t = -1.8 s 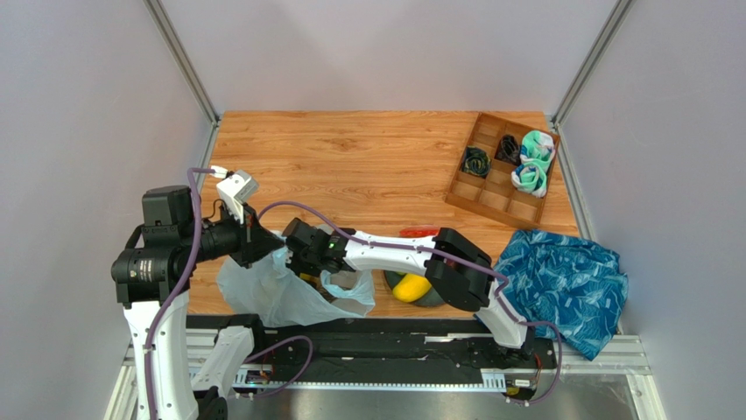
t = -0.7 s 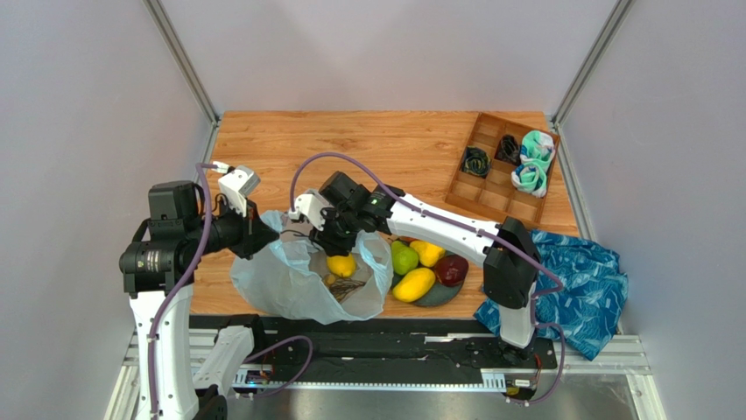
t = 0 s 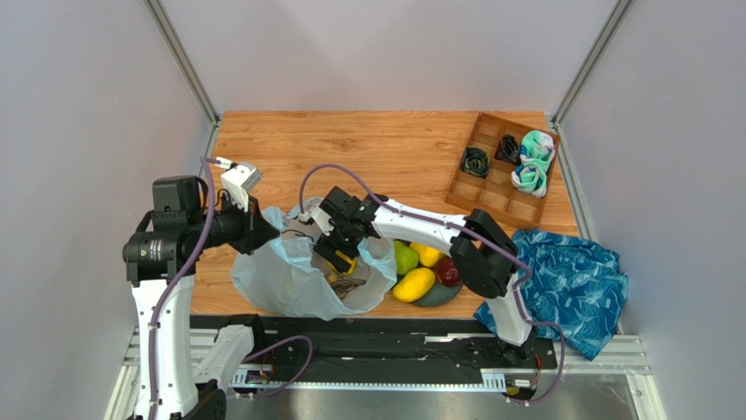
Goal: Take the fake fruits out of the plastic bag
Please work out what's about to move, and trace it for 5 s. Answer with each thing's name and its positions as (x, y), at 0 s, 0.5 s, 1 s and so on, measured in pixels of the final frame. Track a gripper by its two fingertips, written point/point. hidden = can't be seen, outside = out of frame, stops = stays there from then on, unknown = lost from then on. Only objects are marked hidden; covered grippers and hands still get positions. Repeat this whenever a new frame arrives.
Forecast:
round yellow lemon: (345, 263) (343, 253) (368, 230) hidden hidden hidden (432, 294) stops
robot's left gripper: (279, 231)/(279, 231) (279, 231)/(279, 231) (277, 223)/(277, 223) (280, 215)/(280, 215) (279, 213)/(279, 213) (274, 212)/(274, 212) (275, 212)/(275, 212) (272, 219)/(272, 219) (257, 232)/(257, 232) (246, 228)/(246, 228) (251, 252)/(251, 252)
robot's right gripper: (340, 270)/(352, 249) (340, 264)/(349, 247) (381, 249)/(383, 226) (450, 296)/(441, 273) (447, 298)/(436, 277) (452, 302)/(435, 272) (453, 299)/(436, 265) (374, 230)/(375, 205) (327, 261)/(327, 254) (307, 253)/(319, 223) (312, 259)/(325, 230)

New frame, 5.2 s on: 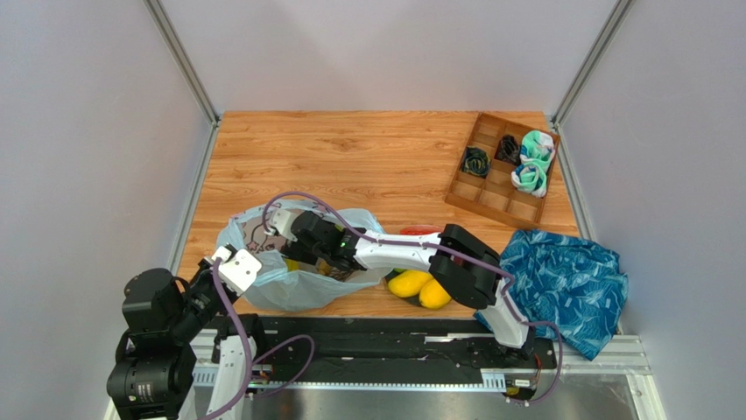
light blue plastic bag: (300, 256) (299, 266) (299, 276) (301, 286) (307, 295) (309, 295) (309, 294) (309, 291) (311, 285) stops
yellow-green starfruit: (290, 266) (291, 281) (291, 295) (292, 302) (294, 296) (293, 298) hidden hidden (410, 247) (416, 256) (422, 265)
bunch of brown longans: (332, 270) (325, 291) (318, 312) (312, 326) (309, 324) (309, 325) (307, 325) (308, 325) (312, 322) stops
robot's left gripper: (242, 261)/(242, 261) (222, 259)/(222, 259) (203, 234)/(203, 234) (231, 232)/(231, 232) (240, 236)/(240, 236) (251, 241)/(251, 241) (254, 242)/(254, 242) (252, 220)/(252, 220) (245, 193)/(245, 193) (246, 194)/(246, 194) (251, 197)/(251, 197)
robot's right gripper: (305, 246)/(319, 216) (306, 243)/(318, 212) (301, 306)/(302, 281) (313, 294)/(321, 264) (328, 303)/(336, 271) (301, 301)/(303, 271) (299, 314)/(293, 286) (311, 298)/(305, 277) (358, 256)/(355, 230) (424, 268)/(425, 247) (407, 262)/(413, 227)

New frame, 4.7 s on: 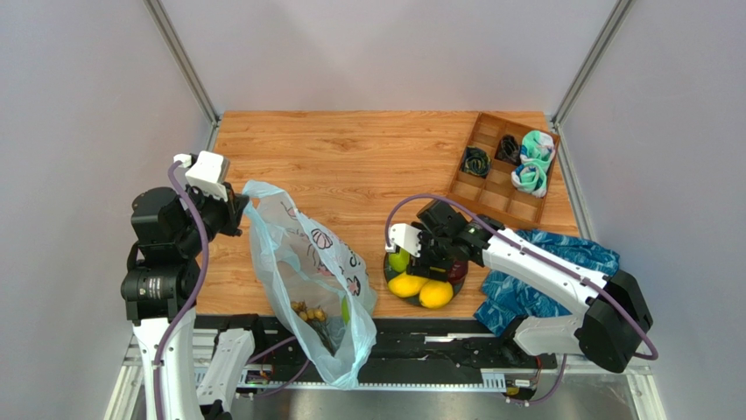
light blue plastic bag: (314, 282) (316, 282) (315, 280) (310, 261) (311, 253) (313, 248) (317, 243) (322, 244) (323, 246) (324, 247) (320, 252)
green starfruit: (347, 308) (347, 307) hidden hidden hidden hidden hidden hidden (360, 256) hidden hidden
bunch of brown longans: (312, 319) (310, 318) (310, 318) hidden hidden hidden (326, 263) hidden (335, 272) (330, 276) hidden
robot's left gripper: (247, 196)/(247, 196) (253, 199)/(253, 199) (258, 202)/(258, 202) (238, 192)/(238, 192) (254, 222)/(254, 222) (248, 230)/(248, 230) (250, 231)/(250, 231) (248, 231)/(248, 231) (256, 234)/(256, 234) (254, 232)/(254, 232) (258, 226)/(258, 226)
robot's right gripper: (428, 276)/(430, 247) (356, 233)/(362, 197) (315, 283)/(314, 266) (341, 290)/(345, 273) (323, 274)/(328, 250) (322, 258)/(329, 230) (332, 249)/(340, 220) (340, 251)/(345, 229) (321, 238)/(321, 238) (333, 265)/(333, 261) (337, 329)/(336, 321)

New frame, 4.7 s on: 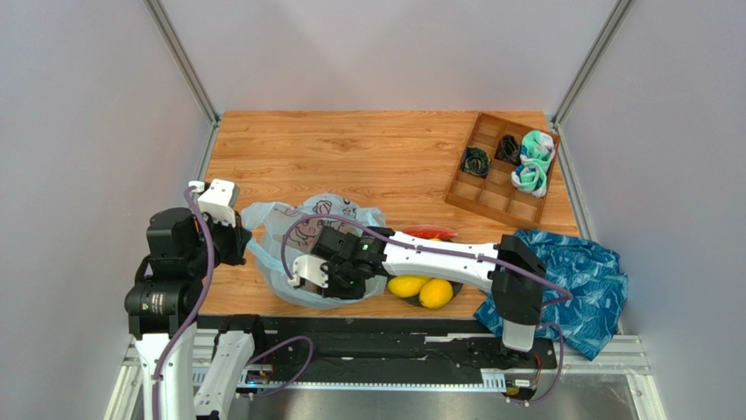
green starfruit: hidden hidden (359, 266) (361, 264) (365, 261) (360, 258) (348, 257) (348, 255) (357, 257) (357, 255) (357, 250)
bunch of brown longans: hidden hidden (331, 286) (331, 282) (333, 279) (332, 282) (320, 287) (309, 279) (310, 268) stops
robot's left gripper: (251, 232)/(251, 232) (269, 228)/(269, 228) (271, 226)/(271, 226) (274, 228)/(274, 228) (269, 225)/(269, 225) (266, 224)/(266, 224) stops
robot's right gripper: (346, 299)/(346, 295) (334, 326)/(332, 316) (347, 264)/(352, 235) (351, 265)/(354, 233) (359, 260)/(361, 233) (336, 243)/(336, 234) (324, 259)/(323, 249) (323, 250)/(323, 239) (330, 261)/(333, 236) (341, 264)/(344, 233) (350, 261)/(352, 237)

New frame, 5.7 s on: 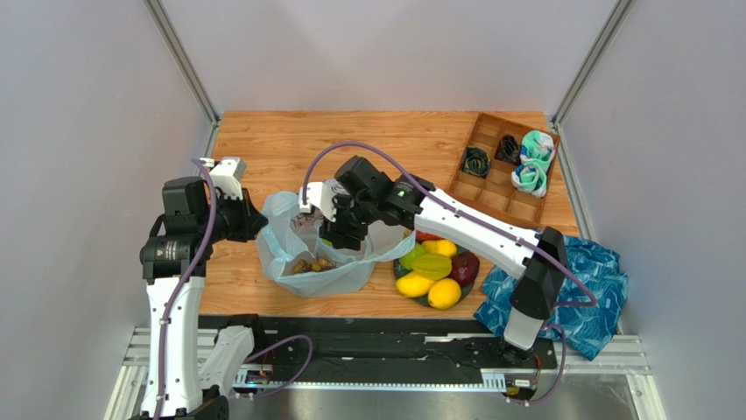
light blue plastic bag: (328, 241) (330, 237) (330, 237) (327, 238) (326, 239) (328, 239) (325, 243) (300, 247) (291, 250) (307, 243) (327, 247)
green starfruit: hidden (422, 215) (455, 240) (438, 241) (433, 239) stops
bunch of brown longans: (314, 266) (314, 266) (314, 266) (314, 266) (314, 266) (314, 266) (314, 266) (289, 273) (282, 276) (299, 270) (329, 224)
robot's right gripper: (336, 245)/(338, 224) (407, 219)/(414, 199) (445, 247)/(450, 229) (427, 245)/(431, 227) (425, 254)/(431, 222) (391, 218)/(402, 183) (326, 250)/(333, 237) (297, 281)/(306, 259) (306, 297)/(309, 279) (313, 261)/(314, 257) (347, 243)/(347, 239)

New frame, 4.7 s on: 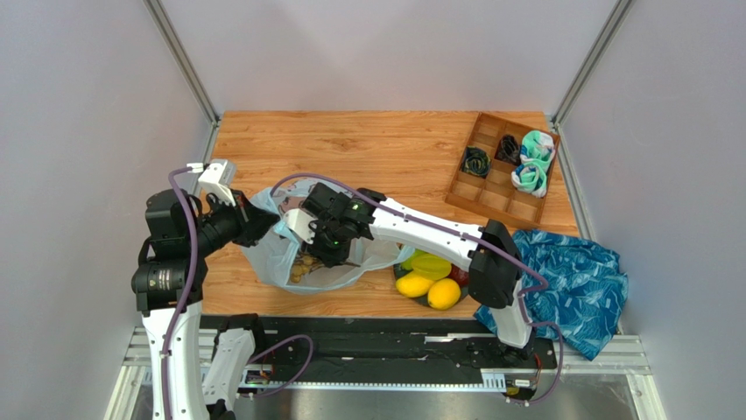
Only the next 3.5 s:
light blue plastic bag: (321, 237) (328, 246) (329, 242) (330, 241) (330, 241) (331, 239) (333, 234) (330, 223)
bunch of brown longans: (312, 265) (358, 215) (418, 203) (449, 229) (445, 242) (448, 244) stops
robot's left gripper: (275, 214)/(275, 214) (248, 216)/(248, 216) (256, 212)/(256, 212) (259, 211)/(259, 211) (259, 211)/(259, 211) (260, 211)/(260, 211) (265, 194)/(265, 194) (255, 137)/(264, 137)
robot's right gripper: (328, 264)/(329, 260) (372, 217)/(372, 212) (445, 211)/(446, 207) (471, 248)/(473, 244) (463, 256)/(467, 248) (466, 256)/(474, 237) (476, 248)/(488, 226) (505, 192)/(535, 183)

